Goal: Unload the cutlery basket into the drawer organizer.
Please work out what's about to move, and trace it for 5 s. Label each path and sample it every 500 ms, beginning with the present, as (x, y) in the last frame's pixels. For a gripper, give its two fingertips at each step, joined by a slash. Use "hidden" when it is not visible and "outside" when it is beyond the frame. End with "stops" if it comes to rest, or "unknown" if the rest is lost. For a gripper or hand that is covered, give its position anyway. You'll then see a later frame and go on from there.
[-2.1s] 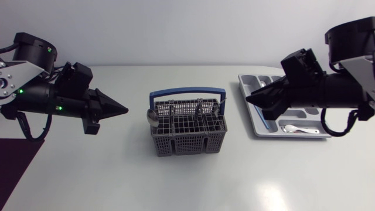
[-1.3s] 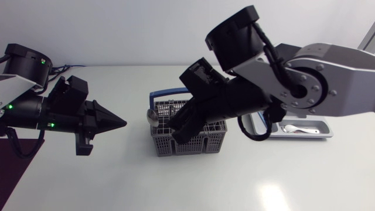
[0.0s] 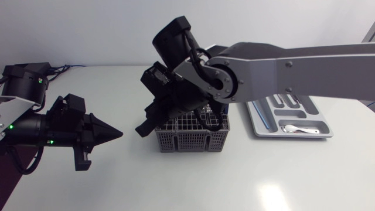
metal spoon: hidden hidden hidden (160, 100) (165, 93) (170, 109) (174, 109) (191, 104) (207, 100) (220, 96) (230, 92)
robot's left gripper: (123, 139)/(124, 143) (137, 140)/(138, 144) (148, 144)/(149, 148) (150, 146)/(151, 150) (150, 140)/(151, 150) (158, 143)/(156, 159) (162, 159)/(160, 164) (164, 153)/(163, 156) (186, 152)/(185, 156) (193, 151)/(191, 154) (194, 142)/(191, 149)
robot's right gripper: (148, 118)/(148, 118) (150, 112)/(150, 112) (152, 101)/(152, 101) (151, 83)/(151, 83) (162, 77)/(163, 77) (170, 98)/(170, 98) (173, 99)/(173, 99) (219, 92)/(213, 77) (211, 131)/(212, 103) (192, 120)/(196, 106) (200, 112)/(200, 111)

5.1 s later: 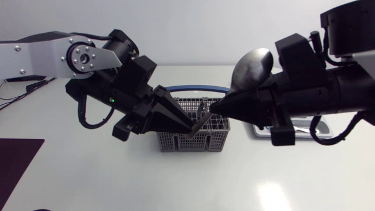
metal spoon: (232, 91) (304, 54) (292, 70) (281, 87) (276, 85) (274, 87) (271, 91) (269, 95) (268, 94) (267, 94) hidden
robot's left gripper: (193, 130)/(189, 142) (182, 101)/(187, 120) (175, 107)/(180, 129) (173, 108)/(179, 131) (173, 108)/(179, 130) (173, 108)/(178, 131) (172, 109)/(177, 133) (171, 110)/(176, 134) (172, 108)/(179, 133) (193, 108)/(201, 133) (201, 115)/(205, 124)
robot's right gripper: (210, 109)/(210, 108) (284, 70)/(284, 70) (288, 88)/(288, 88) (279, 93)/(279, 93) (276, 88)/(276, 88) (275, 92)/(275, 92) (273, 92)/(273, 92) (269, 95)/(276, 93) (270, 70)/(288, 66) (263, 98)/(281, 90) (258, 110)/(275, 101)

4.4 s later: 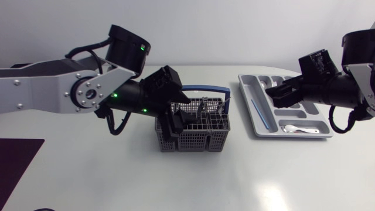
metal table knife: (199, 114) hidden hidden hidden (198, 100) (199, 99) (196, 96) (192, 93) (189, 90) (188, 86) (187, 82)
gray cutlery basket with blue handle: (192, 121) (192, 122) (191, 122) (191, 123) (191, 123) (190, 123) (187, 122) (183, 120) (180, 117) stops
robot's left gripper: (190, 106)/(199, 131) (201, 113)/(207, 128) (201, 120)/(203, 122) (200, 113)/(201, 115) (201, 97)/(203, 99) (202, 94)/(204, 96) (199, 96)/(201, 97) (193, 91)/(195, 92) (189, 85)/(191, 87) (189, 81)/(191, 83) (188, 76)/(190, 78)
robot's right gripper: (264, 92)/(282, 85) (258, 109)/(276, 99) (234, 123)/(250, 109) (213, 139)/(225, 123) (209, 143)/(220, 125) (204, 143)/(214, 125) (200, 143)/(210, 125) (198, 144)/(208, 126) (193, 132)/(197, 125) (187, 127)/(187, 127) (191, 118)/(191, 118)

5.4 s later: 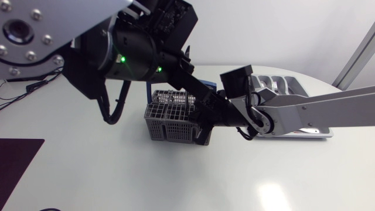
metal table knife: (187, 79) (194, 63) (213, 98) (226, 102) (238, 106) (251, 107) (268, 100) (286, 92) (298, 87) (294, 92) (294, 95)
robot's left gripper: (188, 74)/(190, 76) (194, 57)/(196, 59) (212, 90)/(214, 91) (222, 100)/(224, 102) (222, 101)/(227, 105) (189, 47)/(211, 60) (197, 81)/(215, 98) (197, 86)/(213, 104) (197, 93)/(212, 113) (198, 95)/(213, 115) (190, 106)/(202, 128)
robot's right gripper: (190, 118)/(190, 118) (199, 124)/(205, 112) (219, 133)/(230, 111) (220, 129)/(223, 121) (221, 130)/(222, 129) (264, 120)/(265, 119) (304, 89)/(304, 89) (307, 86)/(307, 86) (300, 95)/(300, 95) (299, 101)/(306, 101) (266, 90)/(278, 87)

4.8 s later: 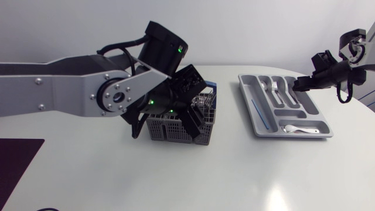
metal fork: (206, 106) (206, 106) (206, 106) (206, 106) (204, 106) (205, 104) (208, 101) (210, 98) (213, 92) (223, 89) (227, 98)
gray cutlery basket with blue handle: (180, 113) (180, 113) (180, 113) (180, 113) (180, 113) (182, 113) (185, 114) (187, 114) stops
robot's left gripper: (191, 102)/(205, 123) (190, 108)/(202, 129) (187, 107)/(199, 126) (186, 118)/(198, 136) (183, 121)/(195, 139) (180, 122)/(191, 139) (181, 121)/(193, 138) (184, 120)/(196, 137) (185, 120)/(198, 136) (186, 119)/(198, 135) (198, 108)/(209, 130)
robot's right gripper: (290, 91)/(302, 89) (238, 93)/(249, 88) (211, 101)/(222, 96) (203, 105)/(213, 100) (202, 105)/(207, 102) (206, 99)/(206, 99) (210, 94)/(210, 94) (210, 94)/(210, 94) (213, 89)/(213, 89) (217, 83)/(217, 83) (230, 97)/(230, 97)

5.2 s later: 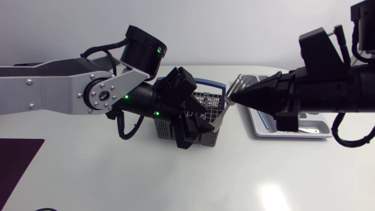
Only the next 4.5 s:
metal fork: (227, 104) (229, 104) (232, 108) (233, 115) (230, 133) (232, 139) (234, 141) (242, 130) (266, 99) (286, 73)
robot's left gripper: (206, 116)/(215, 140) (217, 129)/(223, 155) (221, 140)/(222, 145) (222, 148)/(222, 151) (215, 171)/(214, 174) (216, 174)/(216, 177) (217, 176)/(217, 179) (210, 132)/(208, 158) (190, 108)/(201, 132) (185, 101)/(198, 127)
robot's right gripper: (230, 98)/(230, 98) (232, 99)/(232, 99) (234, 102)/(234, 102) (255, 110)/(260, 98) (251, 154)/(255, 128) (230, 157)/(232, 134) (220, 154)/(221, 148) (230, 141)/(230, 140) (274, 88)/(274, 88) (291, 78)/(291, 78)

